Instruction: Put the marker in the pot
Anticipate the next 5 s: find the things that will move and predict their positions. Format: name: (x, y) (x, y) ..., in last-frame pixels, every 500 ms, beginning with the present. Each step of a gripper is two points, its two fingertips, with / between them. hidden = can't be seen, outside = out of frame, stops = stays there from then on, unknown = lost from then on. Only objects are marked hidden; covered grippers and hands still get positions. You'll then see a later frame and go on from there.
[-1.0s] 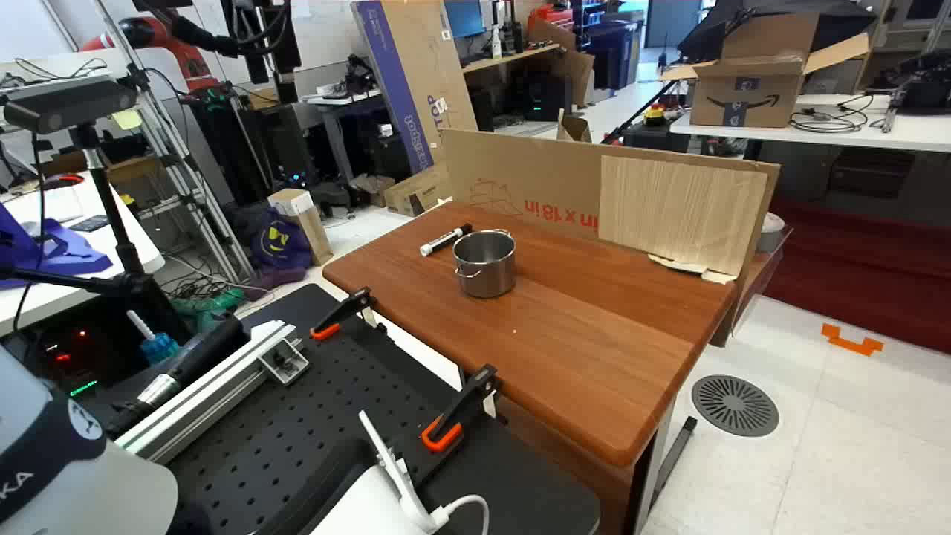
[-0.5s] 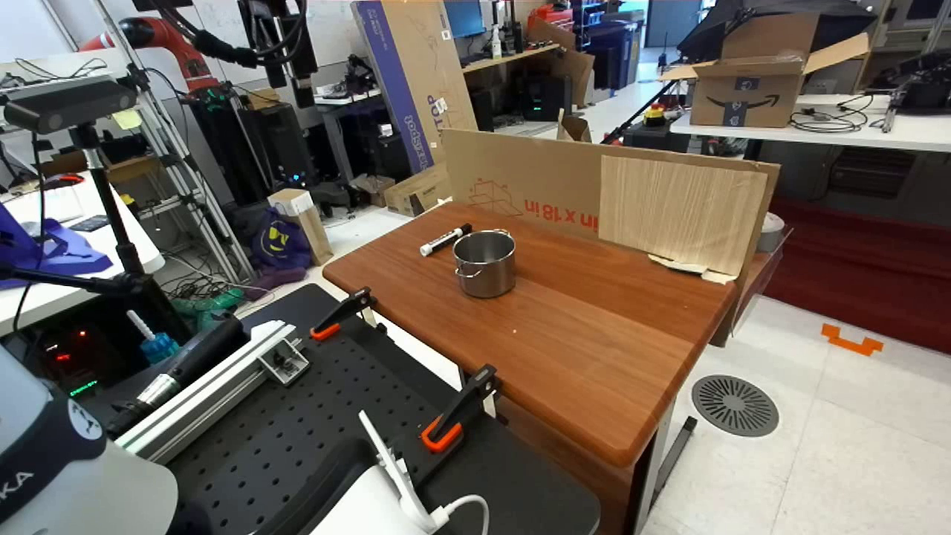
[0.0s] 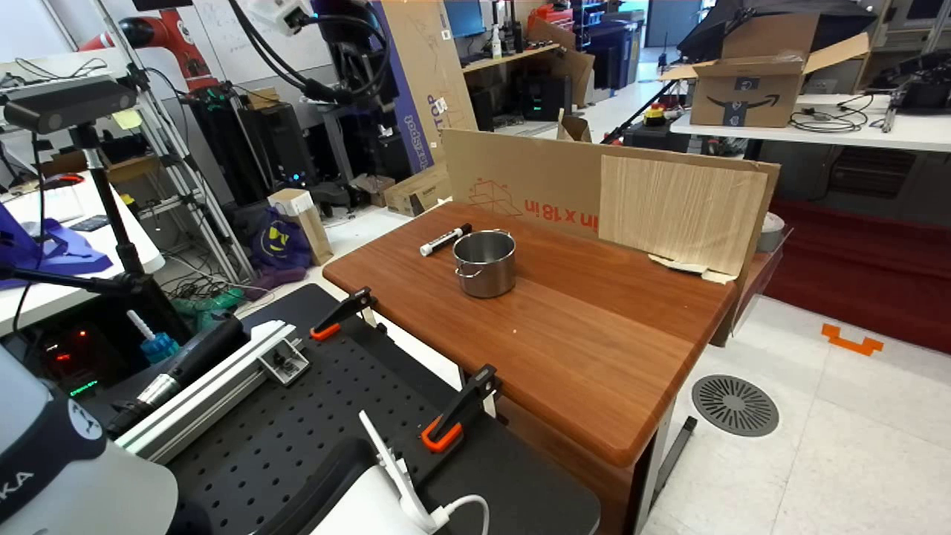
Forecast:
black and white marker: (446, 239) (446, 239) (446, 239) (446, 239) (446, 239) (446, 239) (443, 234) (445, 205) (464, 183) (495, 176) (498, 187)
gripper: (390, 125)/(365, 111) (441, 160)/(417, 146) (454, 188)/(432, 172) (463, 217)/(441, 201) (467, 231)/(446, 215) (469, 237)/(455, 226) (467, 230)/(463, 226) (471, 199)/(467, 195) (484, 168)/(480, 165) (528, 158)/(523, 154) (525, 166)/(521, 162)

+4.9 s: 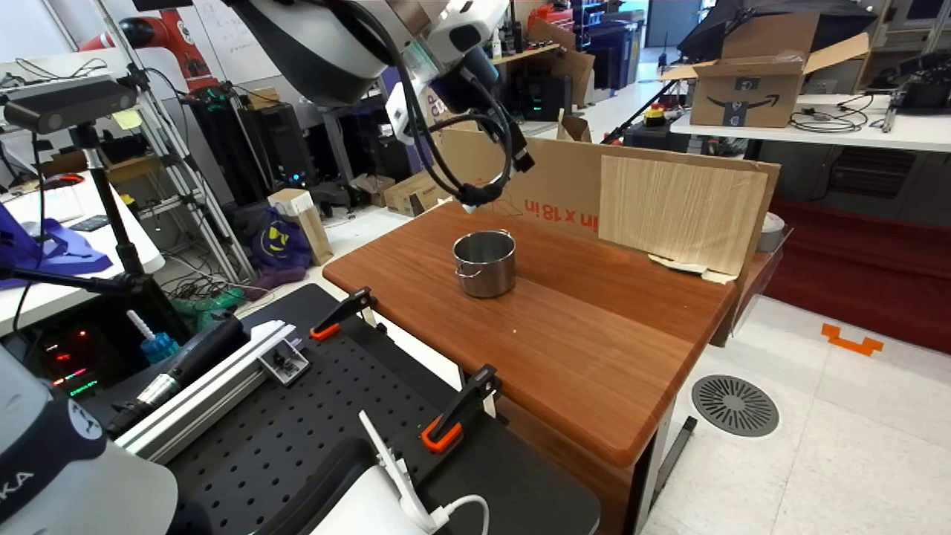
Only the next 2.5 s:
black and white marker: (499, 186) (491, 198) (492, 219) (496, 236) (498, 246) (499, 249)
gripper: (529, 165)/(525, 161) (519, 177)/(515, 173) (521, 203)/(517, 198) (525, 218)/(522, 213) (526, 232)/(521, 224) (528, 232)/(515, 212)

